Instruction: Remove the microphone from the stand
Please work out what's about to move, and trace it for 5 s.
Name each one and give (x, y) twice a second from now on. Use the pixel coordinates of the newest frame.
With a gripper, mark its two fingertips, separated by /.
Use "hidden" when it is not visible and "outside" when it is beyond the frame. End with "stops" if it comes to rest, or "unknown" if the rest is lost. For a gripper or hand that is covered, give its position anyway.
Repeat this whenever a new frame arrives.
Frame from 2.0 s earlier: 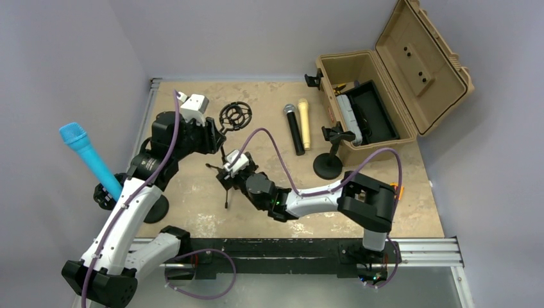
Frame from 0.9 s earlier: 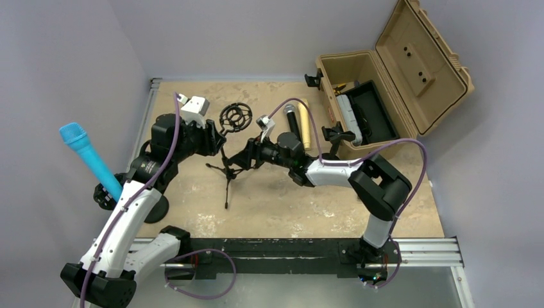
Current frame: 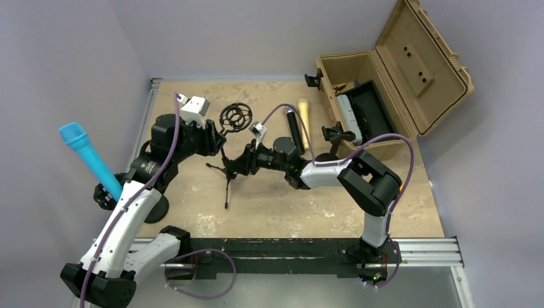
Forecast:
black tripod microphone stand: (230, 153) (228, 151) (230, 149) (233, 150) (234, 150) (235, 151) (235, 151) (231, 148) (226, 141) (226, 136) (228, 132)
robot's right gripper: (228, 166)/(231, 163) (225, 162)/(227, 160) (224, 159)/(228, 156) (227, 160)/(231, 158) (223, 170)/(240, 159) (228, 164)/(237, 160) (226, 166)/(232, 164) (227, 163)/(229, 162) (220, 156)/(225, 154) (224, 151)/(228, 150) (230, 144)/(234, 141)

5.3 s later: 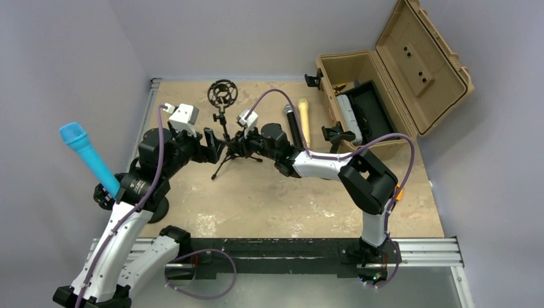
black tripod microphone stand: (230, 130) (230, 132) (232, 137) (232, 137) (234, 133) (241, 122) (246, 119) (245, 127) (245, 128) (245, 128) (246, 119)
robot's right gripper: (228, 144)/(231, 141) (228, 144)/(237, 135) (224, 138)/(236, 130) (218, 151)/(234, 144) (225, 143)/(235, 141) (235, 108)/(240, 108) (236, 107)/(240, 107) (234, 127)/(250, 123) (234, 134)/(251, 130) (231, 152)/(245, 148) (228, 138)/(241, 136)

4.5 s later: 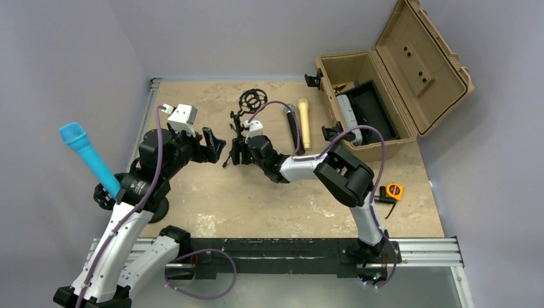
black tripod microphone stand: (245, 128) (246, 119) (246, 111) stops
blue microphone: (94, 164) (94, 164) (94, 164) (94, 164) (94, 164) (95, 163) (96, 160) (83, 149) (89, 127) (187, 117) (211, 143)
robot's left gripper: (202, 136)/(224, 141) (202, 136)/(223, 141) (202, 136)/(224, 141) (186, 133)/(209, 140) (93, 166)/(130, 156) (92, 171)/(128, 160) (92, 174)/(109, 165) (89, 163)/(102, 156) (55, 133)/(71, 127) (206, 127)/(213, 128) (212, 147)/(218, 148)
robot's right gripper: (231, 152)/(245, 148) (228, 138)/(241, 137) (232, 136)/(249, 133) (212, 144)/(232, 136) (213, 142)/(232, 132) (212, 141)/(232, 130) (213, 143)/(233, 133) (213, 143)/(232, 133) (213, 144)/(233, 133) (226, 167)/(232, 136) (214, 176)/(216, 152)

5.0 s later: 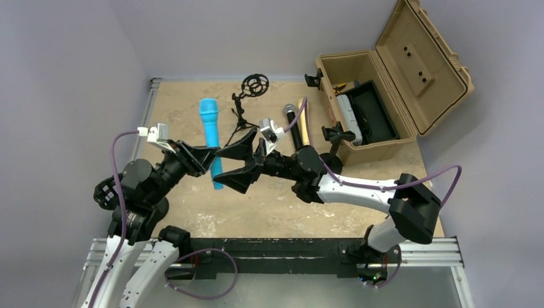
blue microphone: (212, 143) (197, 144) (210, 145) (226, 147) (259, 163) (273, 132) (279, 130) (279, 132) (276, 133) hidden hidden
robot's left gripper: (213, 147)/(219, 148) (200, 148)/(207, 149) (211, 151)/(216, 152) (188, 150)/(212, 154) (159, 150)/(189, 154) (139, 156)/(172, 160) (136, 160)/(170, 163) (103, 170)/(140, 162) (98, 182)/(123, 175) (118, 179)/(140, 172) (134, 177)/(140, 176)
robot's right gripper: (214, 176)/(216, 152) (209, 180)/(214, 163) (204, 176)/(206, 171) (219, 168)/(223, 164) (256, 190)/(262, 188) (265, 147)/(272, 146) (276, 148)/(283, 147) (276, 144)/(288, 142) (264, 134)/(283, 131) (247, 134)/(267, 129) (248, 134)/(268, 129)

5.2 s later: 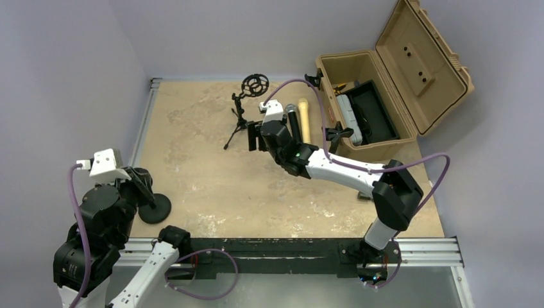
black round-base stand with shock mount: (140, 196) (193, 174) (219, 178) stops
robot's left gripper: (141, 175)/(147, 173) (194, 156)/(199, 158) (221, 172)/(223, 176) (213, 165)/(224, 178) (190, 152)/(211, 171) (172, 154)/(197, 169) (172, 155)/(198, 169) (173, 156)/(198, 169) (174, 156)/(199, 169) (175, 156)/(200, 169) (173, 161)/(198, 174)
robot's right gripper: (250, 135)/(270, 130) (248, 129)/(269, 122) (234, 152)/(247, 132) (234, 164)/(242, 143) (230, 164)/(237, 147) (218, 165)/(224, 147) (214, 166)/(219, 148) (214, 161)/(215, 156) (217, 163)/(219, 158) stops

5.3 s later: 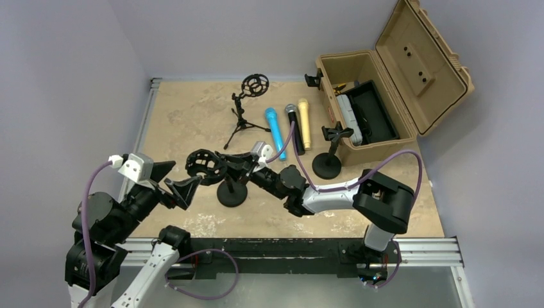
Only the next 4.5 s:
robot's left gripper: (176, 161)/(201, 175) (195, 158)/(216, 172) (195, 162)/(216, 177) (183, 161)/(207, 176) (181, 161)/(206, 176) (181, 161)/(206, 176) (182, 162)/(206, 176) (192, 163)/(212, 177) stops
robot's right gripper: (218, 162)/(221, 158) (221, 176)/(230, 164) (229, 180)/(242, 163) (231, 141)/(247, 128) (210, 154)/(222, 138) (208, 159)/(218, 142) (209, 155)/(219, 139) (217, 159)/(227, 144) (218, 147)/(228, 129) (219, 163)/(223, 143)

